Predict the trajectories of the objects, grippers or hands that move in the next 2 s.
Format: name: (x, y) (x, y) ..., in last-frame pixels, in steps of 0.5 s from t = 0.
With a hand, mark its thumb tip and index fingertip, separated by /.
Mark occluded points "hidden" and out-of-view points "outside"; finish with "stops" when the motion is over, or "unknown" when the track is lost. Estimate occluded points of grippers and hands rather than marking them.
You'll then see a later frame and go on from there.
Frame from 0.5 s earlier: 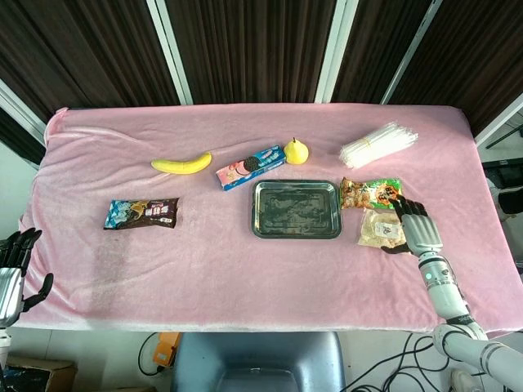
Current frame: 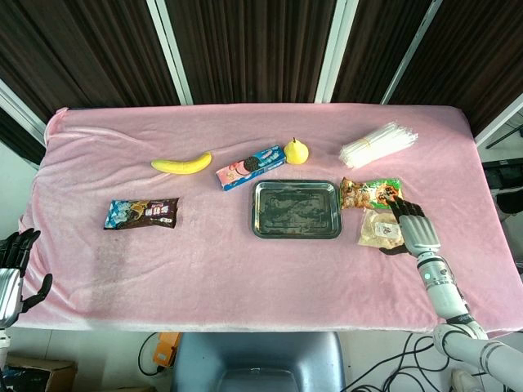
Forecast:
clear bag of pale snacks: (382, 230) (379, 232) (385, 234) (347, 213) (296, 219)
right robot hand: (380, 248)/(387, 200) (365, 246)/(370, 209) (371, 229)/(373, 210) (340, 203)/(337, 188) (347, 211)/(358, 163)

